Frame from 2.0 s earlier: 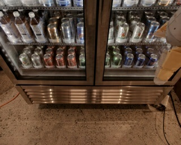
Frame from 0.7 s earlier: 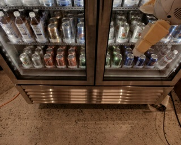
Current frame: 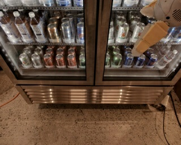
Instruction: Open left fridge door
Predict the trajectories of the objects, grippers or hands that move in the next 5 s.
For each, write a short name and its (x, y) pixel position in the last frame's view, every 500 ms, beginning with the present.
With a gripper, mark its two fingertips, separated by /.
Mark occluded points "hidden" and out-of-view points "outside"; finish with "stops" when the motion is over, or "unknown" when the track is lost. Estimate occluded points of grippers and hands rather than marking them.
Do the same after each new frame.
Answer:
robot gripper with yellow fingers: (135, 54)/(141, 11) (124, 51)/(124, 15) (119, 47)/(118, 15) (115, 43)/(116, 12) (106, 34)/(108, 3) (103, 32)/(103, 1) (100, 32)/(99, 2) (94, 33)/(95, 5) (90, 34)/(93, 6) (90, 34)/(93, 6) (89, 35)/(93, 7)

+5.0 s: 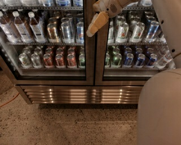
robot gripper with yellow fingers: (89, 35)/(93, 7) (89, 35)/(93, 7) (89, 35)/(93, 7) (89, 36)/(93, 7) (90, 36)/(93, 7) (90, 36)/(93, 7) (91, 36)/(93, 7) (90, 36)/(93, 7) (89, 34)/(93, 7) (87, 27)/(93, 7) (87, 23)/(93, 7)

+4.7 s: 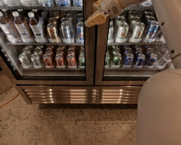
robot gripper with yellow fingers: (86, 24)/(93, 7) (87, 22)/(93, 7) (88, 21)/(93, 8) (89, 18)/(92, 8) (89, 17)/(92, 8) (89, 17)/(92, 8) (87, 17)/(90, 9) (85, 18)/(88, 10) (84, 19)/(86, 11) (84, 19)/(86, 12) (90, 16)/(91, 11)

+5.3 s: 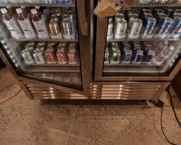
robot gripper with yellow fingers: (95, 13)/(95, 10) (117, 4)/(117, 3) (125, 3)/(125, 1) (124, 6)/(124, 4) (117, 14)/(117, 11) (106, 21)/(106, 19) (100, 22)/(99, 19) (97, 19)/(97, 16) (94, 20)/(94, 17) (92, 22)/(92, 19) (92, 23)/(92, 19)

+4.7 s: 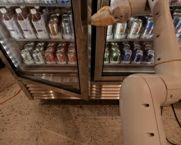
steel-framed glass fridge door: (47, 46) (47, 46) (51, 46) (56, 46) (56, 46) (55, 47) (52, 48) (50, 49) (49, 50) (49, 50) (50, 49)
robot gripper with yellow fingers: (92, 22)/(92, 19) (92, 23)/(91, 19) (91, 24)/(91, 21) (89, 24)/(88, 21) (77, 27)/(77, 25) (65, 31)/(64, 29) (58, 32)/(57, 29) (56, 33)/(55, 31) stops

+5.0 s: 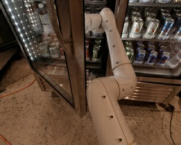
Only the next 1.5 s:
robot gripper with yellow fingers: (55, 34)/(54, 32) (52, 33)/(52, 30) (49, 32)/(49, 29) (48, 31)/(47, 28)

